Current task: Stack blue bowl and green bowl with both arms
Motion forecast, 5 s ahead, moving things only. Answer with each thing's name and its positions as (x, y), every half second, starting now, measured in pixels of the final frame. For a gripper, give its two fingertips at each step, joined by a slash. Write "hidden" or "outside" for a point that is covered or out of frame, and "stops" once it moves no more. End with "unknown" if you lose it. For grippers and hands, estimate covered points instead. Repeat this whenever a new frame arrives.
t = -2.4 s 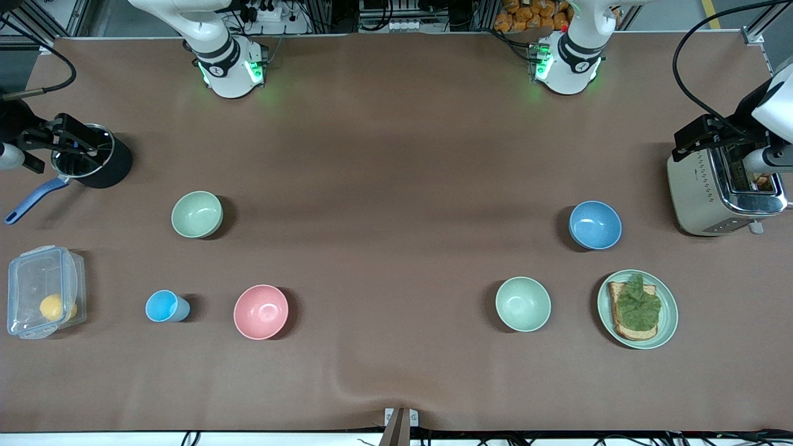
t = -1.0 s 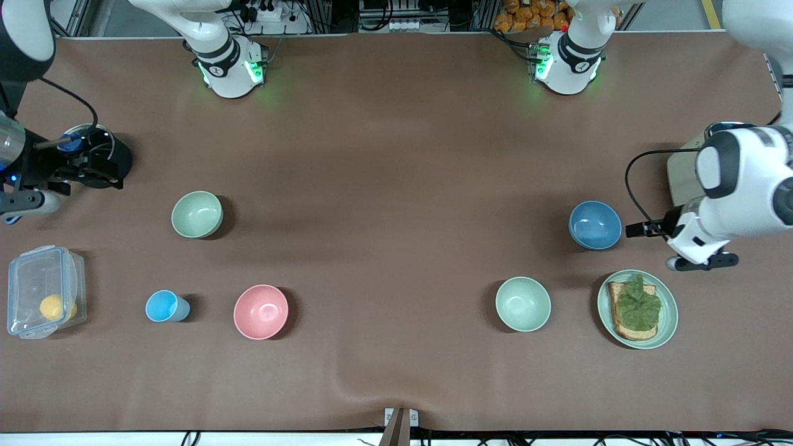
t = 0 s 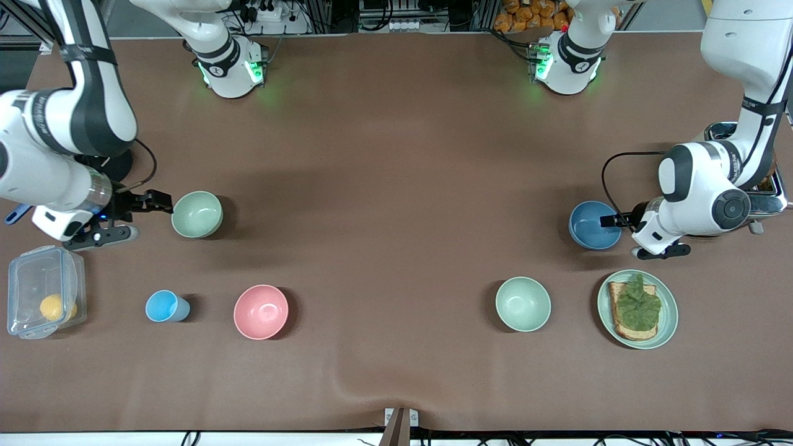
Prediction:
green bowl: (197, 214) (197, 214) (197, 214) (199, 214) (203, 211) (235, 209) (279, 205) (329, 200) (360, 198) (383, 197) (406, 197)
blue bowl: (595, 225) (595, 225) (595, 226) (598, 232) (604, 238) (611, 242) (596, 247) (570, 252) (546, 250) (525, 244) (503, 238)
robot's left gripper: (603, 223)/(633, 219) (604, 224)/(626, 221) (610, 225)/(618, 224) (617, 229)/(619, 228) (625, 237)/(626, 237) (632, 241)/(634, 241) (637, 252)/(639, 252) (600, 255)/(602, 255) (549, 245)/(551, 244) (541, 243)/(543, 242) (527, 237)/(529, 237)
robot's right gripper: (131, 218)/(169, 210) (143, 223)/(176, 214) (155, 222)/(180, 214) (171, 221)/(181, 218) (179, 218)/(180, 217) (207, 216)/(208, 215) (263, 207)/(264, 207) (303, 199)/(304, 199) (360, 187)/(361, 187) (378, 191)/(380, 191) (385, 191)/(387, 192)

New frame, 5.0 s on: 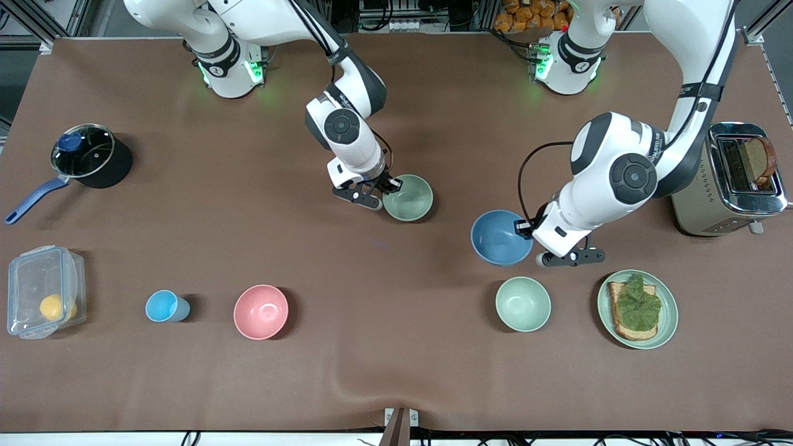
blue bowl: (502, 238) (471, 220) (439, 202) (431, 196) (428, 193) (424, 187) (420, 183) (417, 184) (412, 188) (407, 191) (405, 193)
robot's left gripper: (526, 236)/(527, 236) (500, 223)/(502, 223) (462, 203)/(464, 203) (454, 197)/(455, 198) (453, 195)/(454, 196) (445, 188)/(447, 188) (442, 182)/(443, 181) (438, 183)/(440, 183) (431, 187)/(433, 187) (426, 190)/(428, 190) (426, 192)/(428, 192)
robot's right gripper: (384, 191)/(388, 192) (366, 193)/(389, 203) (358, 191)/(377, 215) (358, 195)/(371, 223) (365, 204)/(374, 232) (376, 200)/(384, 228) stops

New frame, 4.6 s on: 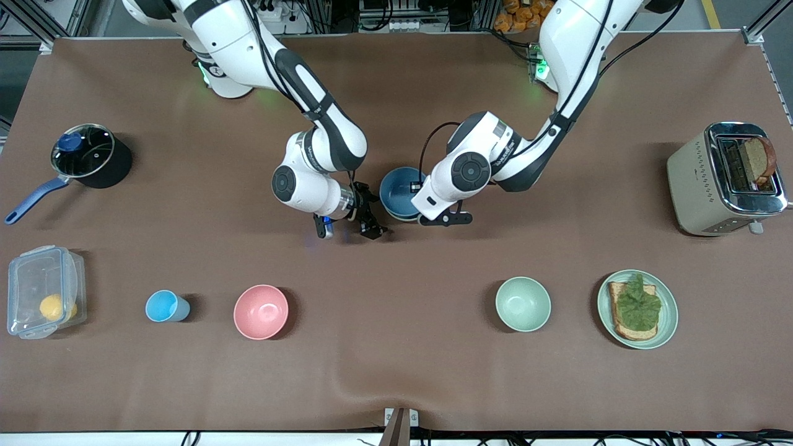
robot's left gripper: (426, 191)/(428, 191) (426, 192)/(428, 192) (420, 193)/(435, 193) (416, 198)/(449, 196) (500, 197)/(540, 188) (575, 172)/(619, 160) (638, 164)/(685, 157) (678, 160)/(727, 154) (688, 150)/(739, 145) (692, 143)/(746, 139) (667, 144)/(721, 141)
robot's right gripper: (377, 201)/(385, 229) (377, 201)/(385, 229) (377, 201)/(385, 229) (376, 199)/(385, 227) (321, 195)/(336, 223) (232, 196)/(252, 220) (168, 191)/(193, 214) (117, 193)/(144, 216) (39, 175)/(80, 187) (23, 164)/(72, 167) (22, 166)/(72, 169)

